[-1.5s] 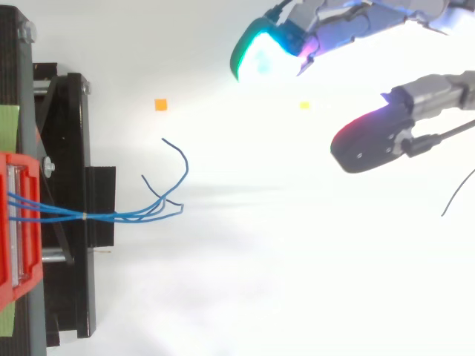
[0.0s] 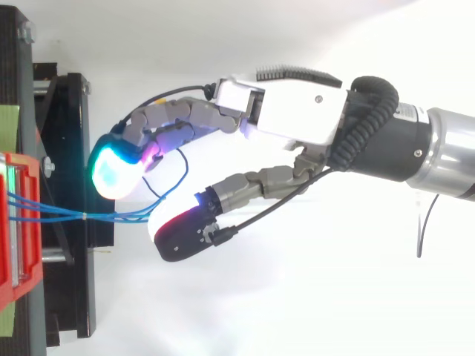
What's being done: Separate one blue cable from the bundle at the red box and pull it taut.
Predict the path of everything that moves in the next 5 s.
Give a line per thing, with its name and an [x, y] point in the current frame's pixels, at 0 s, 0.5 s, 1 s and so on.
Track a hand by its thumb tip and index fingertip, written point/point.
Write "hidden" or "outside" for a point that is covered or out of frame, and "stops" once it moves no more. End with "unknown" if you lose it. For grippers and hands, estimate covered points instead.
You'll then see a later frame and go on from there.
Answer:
blue cable with green tape: [121, 214] [121, 214] [121, 215] [121, 215] [122, 214] [124, 207] [125, 191] [125, 189] stops
plain blue cable: [108, 217] [108, 217] [109, 220] [112, 223] [115, 222] [117, 214] [119, 197] [119, 194] [119, 192] [119, 192] [122, 196]
plain blue cable: [102, 217] [102, 217] [103, 218] [106, 220] [108, 221] [110, 216] [113, 205] [113, 203] [113, 201] [113, 201] [114, 207]
robot hand with glowing fingertips: [154, 239]/[108, 194] [146, 268]/[104, 223] [137, 281]/[97, 236] [133, 280]/[100, 242] [128, 267]/[106, 245] [124, 249]/[112, 240] [121, 222]/[117, 222] [119, 219]/[116, 219] [118, 216]/[115, 217] [121, 220]/[117, 218] [129, 232]/[120, 221]

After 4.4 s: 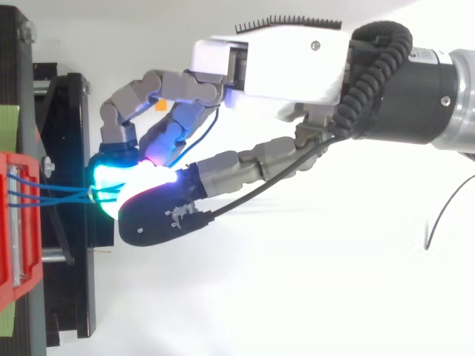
blue cable with green tape: [125, 185] [126, 188] [129, 188] [130, 188] [130, 188] [132, 190] [131, 192] [129, 193] [127, 195] [130, 195] [135, 196]
plain blue cable: [119, 191] [121, 196] [126, 198] [127, 198] [129, 198] [133, 199] [133, 201] [129, 202] [125, 202] [123, 209] [119, 219]
plain blue cable: [113, 200] [114, 205] [115, 217] [115, 218] [114, 221] [110, 230] stops
robot hand with glowing fingertips: [120, 218]/[117, 217] [125, 226]/[120, 221] [142, 255]/[121, 222] [128, 240]/[121, 223] [137, 246]/[123, 223] [152, 263]/[125, 224] [149, 261]/[126, 225] [136, 247]/[125, 224] [124, 232]/[125, 224] [137, 238]/[132, 224] [157, 250]/[140, 225]

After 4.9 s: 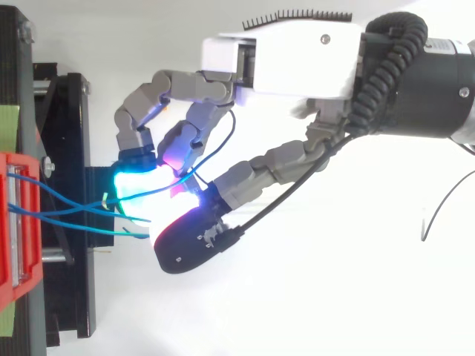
blue cable with green tape: [134, 196] [138, 197] [134, 197] [136, 206] [137, 212] [137, 215] [137, 217] [138, 219] [139, 223] [138, 231] [140, 234]
plain blue cable: [121, 216] [111, 231] [108, 231] [108, 231] [108, 233] [108, 233] [108, 233] [108, 233] [107, 235] stops
plain blue cable: [110, 231] [110, 234] [110, 236] [110, 238] [110, 239] [110, 240] [110, 240] [110, 240] stops
robot hand with glowing fingertips: [153, 248]/[140, 225] [171, 259]/[142, 226] [121, 208]/[134, 225] [122, 227]/[131, 233] [121, 236]/[126, 241] [122, 239]/[122, 245] [123, 240]/[121, 247] [124, 240]/[122, 249] [126, 243]/[123, 254] [129, 248]/[126, 262] [137, 247]/[130, 266]

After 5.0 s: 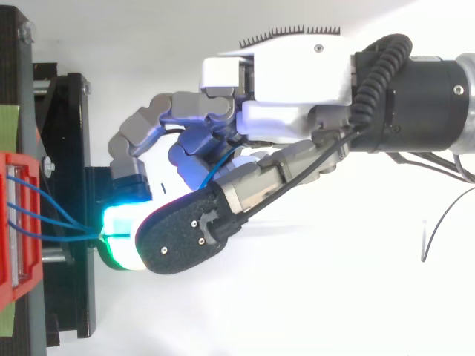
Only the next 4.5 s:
blue cable with green tape: [140, 234] [141, 220] [142, 216] [141, 219] [141, 224] [141, 229] [142, 239] [145, 245] stops
robot hand with glowing fingertips: [137, 247]/[130, 266] [154, 229]/[148, 247] [161, 224]/[155, 242] [162, 225]/[153, 244] [165, 228]/[153, 245] [166, 236]/[159, 249] [172, 245]/[164, 257] [183, 250]/[176, 259] stops

